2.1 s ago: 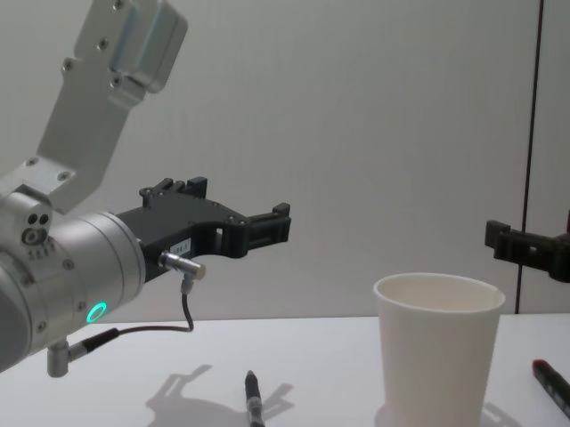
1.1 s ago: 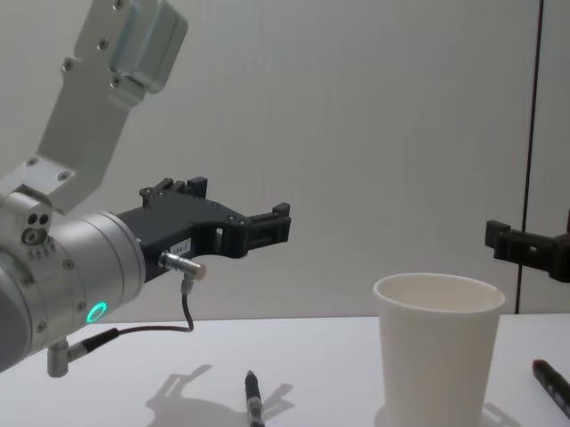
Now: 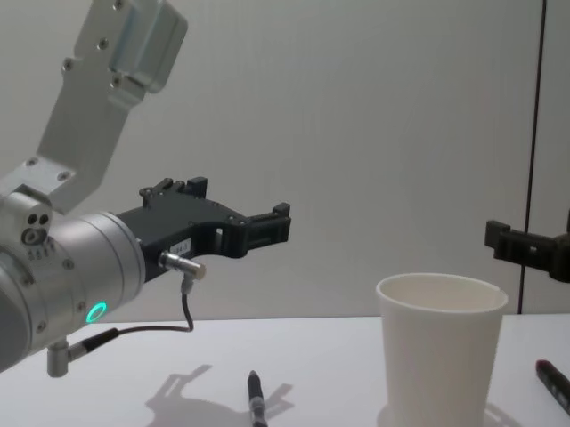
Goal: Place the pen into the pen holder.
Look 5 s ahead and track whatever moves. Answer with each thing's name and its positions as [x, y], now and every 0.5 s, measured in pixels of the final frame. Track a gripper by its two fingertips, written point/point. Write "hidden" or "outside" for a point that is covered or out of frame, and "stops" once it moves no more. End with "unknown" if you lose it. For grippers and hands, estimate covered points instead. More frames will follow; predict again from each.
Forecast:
right gripper: [492, 230]/[568, 218] [486, 227]/[566, 215] [481, 212]/[560, 205] [525, 209]/[568, 210] [558, 262]/[568, 262] [523, 324]/[568, 321] [501, 364]/[568, 358] [495, 379]/[568, 372] [498, 382]/[567, 375] [502, 382]/[564, 376] [506, 382]/[559, 377]

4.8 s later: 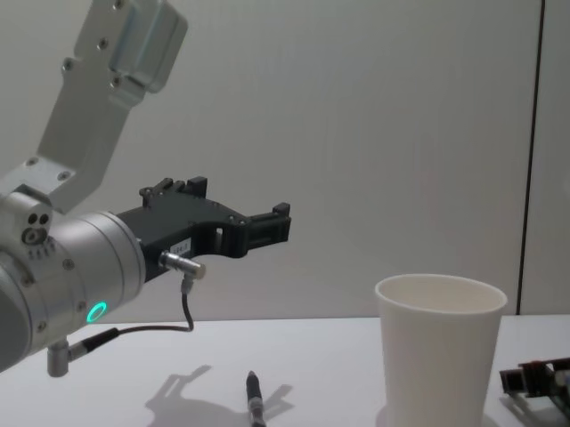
black marker with red ends: [560, 399] [558, 399] [556, 399] [553, 399] [556, 396] [566, 357] [568, 264] [566, 186] [557, 152] [481, 126] [407, 105]
right gripper: [504, 382]/[561, 376] [509, 382]/[555, 377] [513, 382]/[550, 377] [519, 381]/[543, 377] [527, 376]/[545, 372] [543, 338]/[559, 334] [561, 253]/[568, 248] [556, 173]/[563, 167] [522, 119]/[546, 112] [438, 78]/[466, 70] [364, 49]/[393, 42]

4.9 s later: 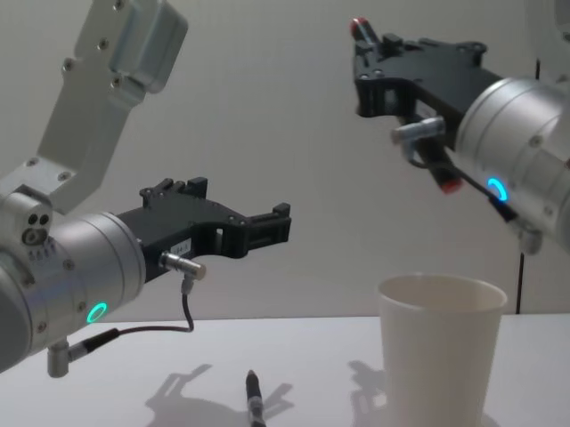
black marker with red ends: [403, 105] [419, 103] [429, 112] [416, 136] [399, 173] [394, 211] [405, 231] [414, 244] [430, 281] [454, 316] [465, 326]
right gripper: [362, 50]/[390, 43] [376, 46]/[405, 39] [386, 54]/[415, 46] [373, 77]/[403, 68] [355, 116]/[384, 105] [349, 153]/[378, 142] [359, 172]/[388, 161] [368, 184]/[397, 173] [365, 192]/[405, 178] [349, 199]/[421, 176] [372, 162]/[471, 132]

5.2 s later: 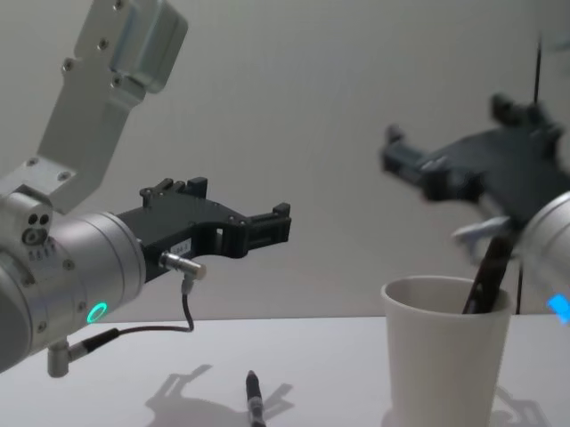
black marker with red ends: [467, 327] [466, 327] [465, 327] [465, 327] [453, 331] [445, 333] stops
white paper cup: [446, 358] [446, 358] [446, 358] [446, 358] [435, 358] [428, 359] stops
left gripper: [200, 185]/[283, 212] [200, 185]/[283, 212] [200, 185]/[283, 212] [200, 185]/[283, 212] [200, 185]/[283, 212] [200, 185]/[283, 212] [200, 185]/[283, 212] [199, 183]/[281, 210] [195, 179]/[275, 206] [191, 175]/[268, 202] [179, 164]/[249, 190]
right gripper: [392, 135]/[499, 103] [443, 131]/[523, 104] [494, 126]/[546, 104] [545, 122]/[568, 105] [512, 190]/[568, 176] [492, 230]/[568, 218] stops

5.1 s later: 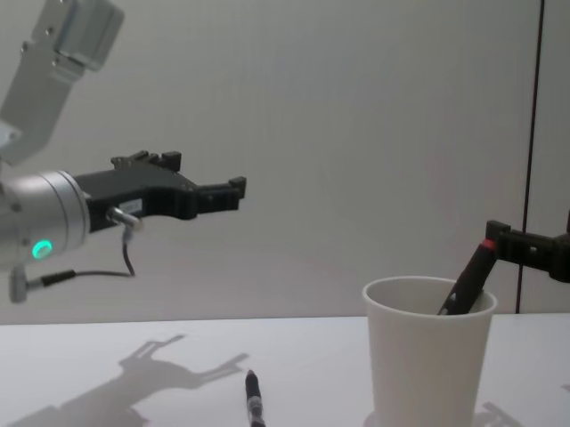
left gripper: [175, 160]/[240, 186] [171, 169]/[230, 190] [165, 184]/[224, 197] [144, 181]/[224, 194] [150, 209]/[239, 223] [158, 240]/[256, 254] [163, 283]/[262, 300] [181, 318]/[280, 338] [193, 348]/[294, 370] [198, 379]/[300, 401] [200, 400]/[303, 421]

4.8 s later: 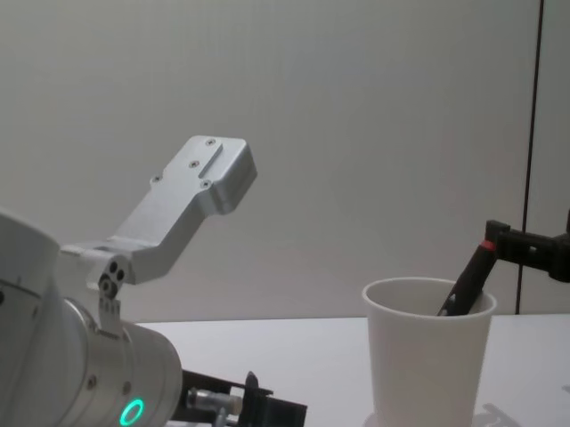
slim black pen: [256, 418] [256, 418] [256, 418] [255, 418] [255, 419] [255, 420] [239, 379] [212, 308] [185, 238] [201, 160] [226, 119]
left gripper: [199, 393]/[302, 416] [201, 410]/[305, 425] [209, 418]/[301, 425] [225, 423]/[288, 425] [236, 425]/[279, 425] [247, 425]/[271, 425] [235, 384]/[249, 386] [207, 314]/[220, 317] [179, 243]/[190, 248] [194, 162]/[204, 168] [217, 122]/[227, 128]
right gripper: [492, 230]/[568, 218] [492, 230]/[568, 218] [492, 230]/[568, 218] [492, 230]/[568, 218] [492, 230]/[568, 218] [492, 230]/[568, 218] [491, 220]/[568, 208] [489, 203]/[568, 192] [487, 186]/[568, 175] [494, 49]/[568, 44] outside

